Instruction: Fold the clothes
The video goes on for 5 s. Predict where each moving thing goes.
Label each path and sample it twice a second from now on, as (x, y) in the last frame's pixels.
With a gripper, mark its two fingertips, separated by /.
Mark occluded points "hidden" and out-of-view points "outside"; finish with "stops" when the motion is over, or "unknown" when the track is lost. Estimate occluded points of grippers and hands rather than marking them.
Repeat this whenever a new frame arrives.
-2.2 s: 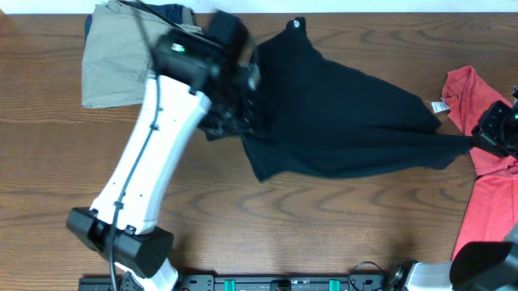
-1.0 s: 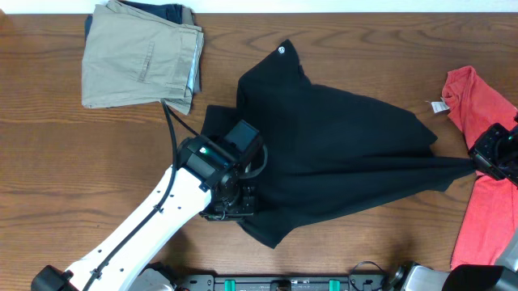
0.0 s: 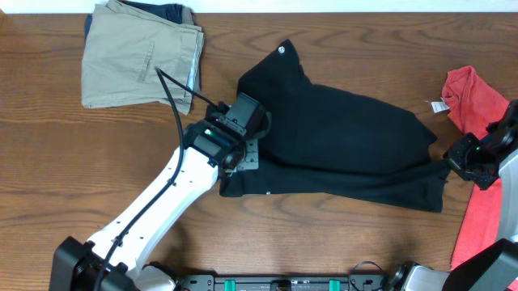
black t-shirt: (316, 141) (316, 139) (314, 141) (314, 141) (314, 141) (295, 146) (282, 150) (282, 150) (283, 151) stops
left gripper: (244, 163)/(248, 161) (246, 146)/(250, 145) (233, 138)/(240, 137) (212, 155)/(227, 152) (206, 166)/(227, 162) (189, 169)/(195, 167) (173, 164)/(178, 161) (176, 167)/(180, 164) (175, 170)/(180, 167) (174, 172)/(179, 169) (180, 171)/(191, 167)
right gripper: (448, 161)/(450, 165) (450, 152)/(452, 156) (439, 154)/(445, 164) (432, 157)/(442, 174) (406, 173)/(419, 187) (410, 178)/(414, 183) (405, 176)/(409, 181) (388, 183)/(401, 193) (403, 175)/(419, 190) (418, 167)/(436, 186) (416, 162)/(441, 188)

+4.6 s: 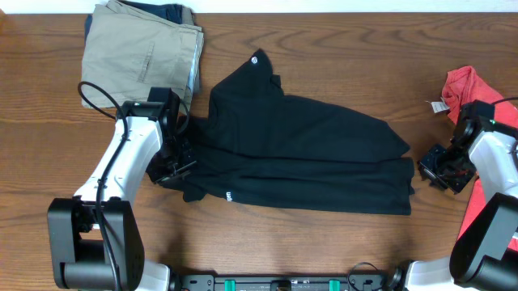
left gripper: (174, 173)/(179, 170) (181, 171)/(194, 167) (206, 179)/(236, 171) (210, 185)/(240, 172) (213, 187)/(242, 173) (219, 175)/(241, 165) (228, 159)/(244, 152) (235, 121)/(251, 116) (240, 78)/(259, 74) (236, 79)/(254, 78) (232, 81)/(250, 81)
right gripper: (421, 166)/(439, 185) (415, 161)/(441, 189) (393, 157)/(427, 181) (393, 157)/(427, 181) (393, 159)/(426, 182) (393, 159)/(426, 183) (393, 158)/(426, 181) (394, 146)/(428, 168) (396, 132)/(431, 153) (387, 133)/(424, 151) (379, 134)/(418, 150)

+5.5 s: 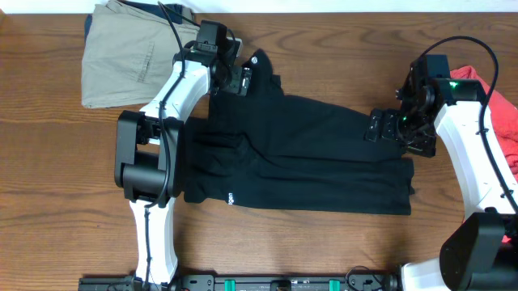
black t-shirt: (285, 153) (285, 153) (285, 153) (285, 153) (283, 152) (280, 153) (280, 153) (285, 148) (289, 143) (293, 141) (291, 145)
left gripper: (227, 83)/(245, 84) (225, 89)/(243, 90) (223, 93)/(240, 94) (222, 94)/(235, 96) (224, 95)/(229, 97) (219, 91)/(223, 91) (218, 95)/(223, 95) (218, 94)/(223, 94) (218, 93)/(223, 93) (211, 97)/(217, 97) (206, 117)/(211, 117)
right gripper: (371, 136)/(411, 149) (371, 136)/(411, 149) (371, 136)/(411, 149) (371, 136)/(411, 149) (373, 136)/(413, 149) (381, 121)/(417, 134) (381, 117)/(415, 130) (392, 110)/(414, 119) (403, 104)/(413, 109) (411, 104)/(416, 107) (415, 116)/(419, 118)

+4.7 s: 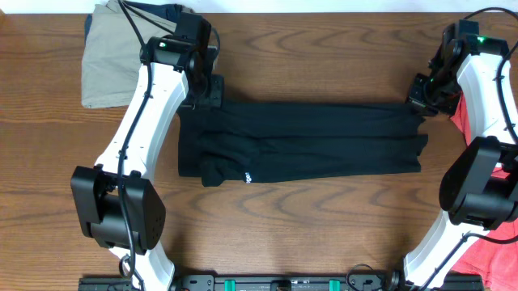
black t-shirt: (295, 141) (289, 148) (289, 148) (289, 148) (289, 148) (291, 148) (293, 156) (297, 166) (301, 171) stops
left gripper: (207, 100)/(213, 100) (205, 128)/(210, 128) (206, 121)/(211, 121) (209, 120)/(214, 120) (211, 118)/(217, 118) (207, 130)/(213, 130) (200, 144)/(206, 144) (192, 157)/(201, 157) (182, 171)/(208, 170) (191, 164)/(221, 162) (217, 162)/(244, 166)
right gripper: (414, 106)/(418, 109) (415, 122)/(420, 124) (417, 126)/(422, 129) (415, 130)/(420, 132) (413, 133)/(418, 136) (413, 134)/(418, 137) (418, 137)/(423, 139) (422, 138)/(434, 144) (414, 130)/(452, 152) (409, 136)/(431, 151) (380, 147)/(402, 153)

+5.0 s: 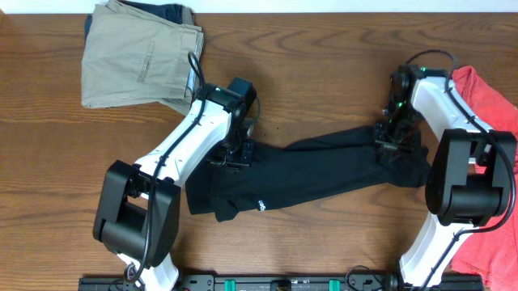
black t-shirt: (301, 171) (301, 171) (295, 168) (295, 167) (295, 167) (294, 167) (297, 166) (308, 166) (295, 169) (284, 171) (284, 171)
left gripper: (217, 162)/(244, 166) (210, 177)/(226, 175) (184, 170)/(190, 167) (154, 157)/(167, 150) (127, 166)/(172, 141) stops
right gripper: (380, 147)/(402, 153) (380, 157)/(400, 162) (378, 151)/(394, 157) (379, 132)/(409, 144) (416, 131)/(451, 154) (408, 145)/(429, 169) (415, 151)/(420, 158) (415, 142)/(420, 146) (363, 152)/(368, 153) (324, 158)/(336, 157) (338, 147)/(380, 147)

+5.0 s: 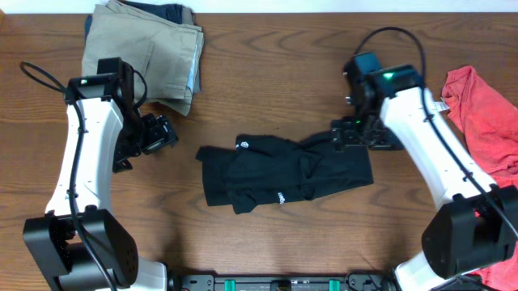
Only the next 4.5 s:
right gripper: (338, 147)/(380, 147) (338, 144)/(369, 145) (339, 141)/(358, 143) (340, 138)/(347, 141) (329, 144)/(340, 147) (318, 151)/(333, 152) (302, 174)/(314, 172) (301, 178)/(312, 174) (305, 180)/(316, 176) (306, 184)/(317, 181)

